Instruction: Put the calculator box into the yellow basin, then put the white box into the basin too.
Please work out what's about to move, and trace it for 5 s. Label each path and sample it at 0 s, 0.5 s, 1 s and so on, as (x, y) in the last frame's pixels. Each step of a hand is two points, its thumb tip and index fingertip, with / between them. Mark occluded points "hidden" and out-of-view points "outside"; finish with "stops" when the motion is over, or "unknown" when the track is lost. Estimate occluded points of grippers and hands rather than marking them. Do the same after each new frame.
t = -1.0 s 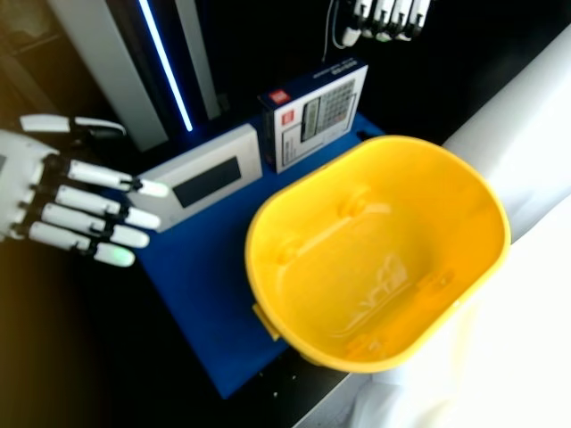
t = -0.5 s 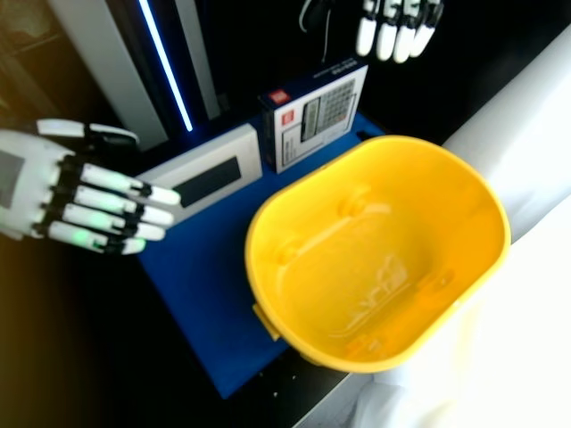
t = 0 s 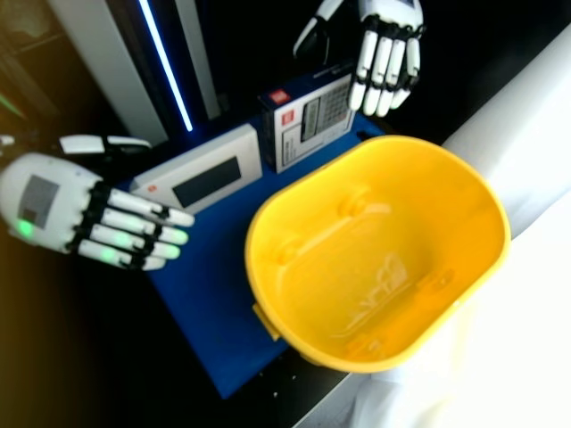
calculator box: (314, 115) (314, 115) (323, 111) (329, 83) (342, 48) (368, 85) (394, 122) (399, 163) (390, 207) (382, 252) (373, 277)
white power bank box: (198, 178) (201, 177) (198, 172) (193, 164) (192, 168) (195, 173) (198, 178) (193, 165) (183, 140) (173, 114) (151, 101)
left robot hand: (151, 146)/(194, 220) (171, 164)/(219, 221) (162, 175)/(192, 210) (153, 171)/(187, 202) (152, 173)/(185, 205) (157, 178)/(188, 210) (161, 183)/(191, 215) (154, 170)/(187, 203) (140, 146)/(178, 181) (126, 121)/(170, 158) (97, 108)/(145, 149)
right robot hand: (295, 56)/(353, 109) (298, 71)/(352, 128) (326, 70)/(342, 103) (338, 37)/(355, 65) (358, 4)/(379, 19) (384, 27)/(411, 51) (409, 49)/(443, 83) outside outside outside outside

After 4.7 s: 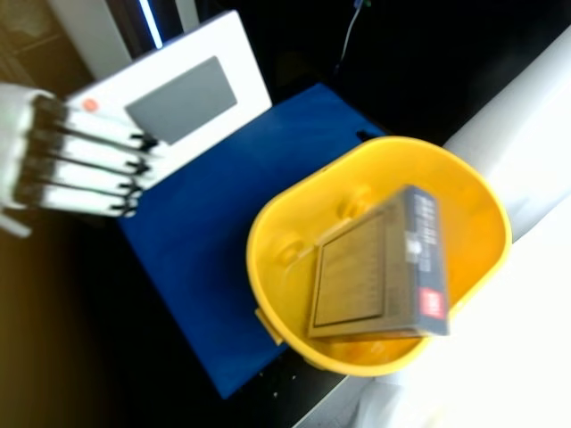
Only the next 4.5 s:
calculator box: (378, 269) (369, 282) (362, 291) stops
white power bank box: (170, 104) (139, 99) (103, 106) (62, 146) (85, 180) (231, 173) (350, 155) (395, 141) (386, 188) (375, 241)
left robot hand: (120, 111)/(166, 149) (81, 106)/(130, 148) (39, 117)/(83, 165) (0, 156)/(24, 209) outside outside (259, 165)/(342, 220) (326, 142)/(396, 186) (376, 104)/(461, 151) (451, 40)/(567, 87)

